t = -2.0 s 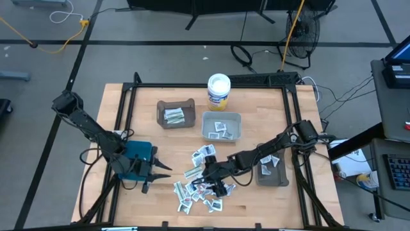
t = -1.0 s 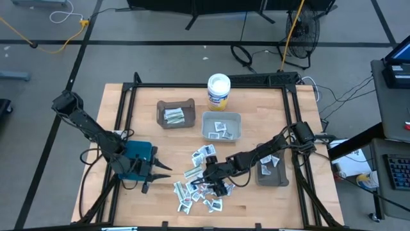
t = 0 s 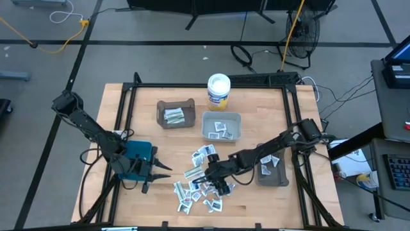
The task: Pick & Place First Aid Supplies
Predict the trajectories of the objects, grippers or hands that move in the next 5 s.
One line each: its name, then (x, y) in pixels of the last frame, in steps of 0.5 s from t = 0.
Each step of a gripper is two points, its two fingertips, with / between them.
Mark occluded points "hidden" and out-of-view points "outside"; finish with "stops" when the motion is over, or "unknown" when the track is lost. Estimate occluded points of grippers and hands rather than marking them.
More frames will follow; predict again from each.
square wipe packet: (210, 180) (217, 178) hidden hidden (262, 164) hidden hidden (274, 169) stops
robot's left gripper: (172, 171)/(171, 177) (172, 171)/(171, 177) (172, 171)/(171, 177) (172, 171)/(171, 177) (173, 171)/(171, 177) (174, 169)/(173, 175) (175, 168)/(174, 174) (177, 165)/(177, 171) (182, 156)/(181, 163) stops
robot's right gripper: (209, 185)/(206, 175) (215, 184)/(211, 174) (232, 177)/(230, 167) (244, 169)/(245, 159) (263, 164)/(266, 156) (261, 165)/(263, 156) (256, 165)/(257, 156) (245, 170)/(243, 159) (238, 175)/(235, 164) (227, 172)/(224, 162) (225, 172)/(222, 162)

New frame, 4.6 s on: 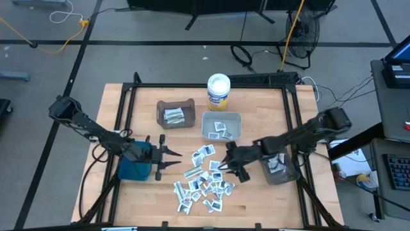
robot's right gripper: (226, 172)/(222, 163) (227, 172)/(224, 162) (229, 171)/(227, 162) (229, 169)/(228, 164) (229, 165)/(229, 162) (227, 164)/(227, 162) (225, 170)/(224, 161) (227, 171)/(225, 162) (227, 169)/(227, 165) (228, 168)/(228, 165) (231, 165)/(231, 163)

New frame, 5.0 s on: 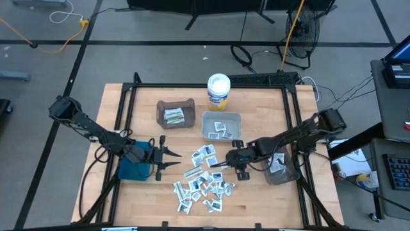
wrapped bandage strip: (223, 166) (219, 165) (206, 160) (195, 160) (188, 160) (188, 160) (188, 160) (188, 160) (188, 160) (188, 160) hidden
robot's left gripper: (182, 157)/(181, 163) (182, 157)/(181, 163) (182, 157)/(182, 162) (182, 157)/(181, 163) (181, 157)/(181, 162) (187, 151)/(188, 159) (187, 151)/(190, 163) (187, 154)/(190, 163) (186, 159)/(187, 166) (186, 160)/(187, 163) (186, 160)/(187, 161)
robot's right gripper: (231, 165)/(231, 163) (224, 165)/(224, 164) (210, 161)/(210, 160) (194, 159)/(194, 158) (197, 164)/(195, 153) (222, 163)/(219, 152) (239, 161)/(237, 149) stops

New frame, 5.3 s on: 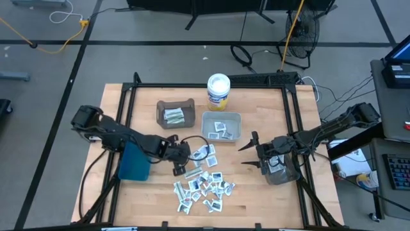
wrapped bandage strip: hidden (176, 137) (174, 120) stops
robot's left gripper: (186, 156)/(186, 157) (177, 132)/(177, 133) (172, 116)/(172, 116) (170, 112)/(171, 114) (169, 109)/(172, 116) (179, 143)/(179, 149) (192, 182)/(190, 188) (198, 191)/(197, 196) (200, 190)/(199, 200) stops

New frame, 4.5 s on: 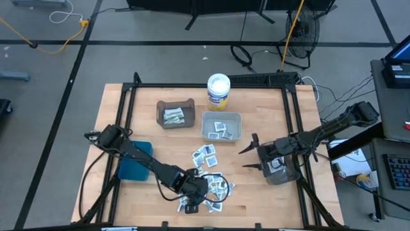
wrapped bandage strip: (180, 191) (180, 191) (180, 191) (177, 191) (174, 192) (170, 192) stops
robot's left gripper: (202, 189)/(202, 199) (200, 189)/(200, 198) (200, 191)/(199, 200) (190, 185)/(190, 192) (190, 186)/(189, 189) (191, 184)/(191, 188) (191, 180)/(191, 183) (172, 154)/(173, 157) (153, 145)/(154, 148) (140, 148)/(142, 150) (140, 149)/(142, 151)

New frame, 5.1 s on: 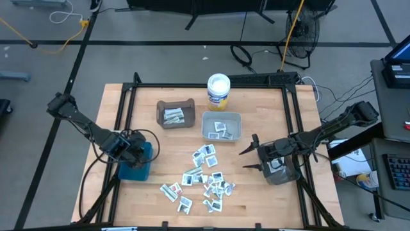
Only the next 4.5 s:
robot's left gripper: (140, 149)/(142, 151) (142, 146)/(146, 151) (147, 146)/(151, 151) (180, 145)/(180, 151) (187, 141)/(187, 147) (189, 136)/(190, 142) (191, 141)/(191, 147) (189, 143)/(189, 148) stops
robot's right gripper: (242, 167)/(239, 155) (242, 167)/(239, 155) (242, 167)/(239, 155) (242, 166)/(239, 154) (239, 162)/(236, 150) (233, 160)/(231, 149) (222, 170)/(218, 159) (212, 168)/(209, 158) (211, 165)/(209, 155) (212, 166)/(210, 155)

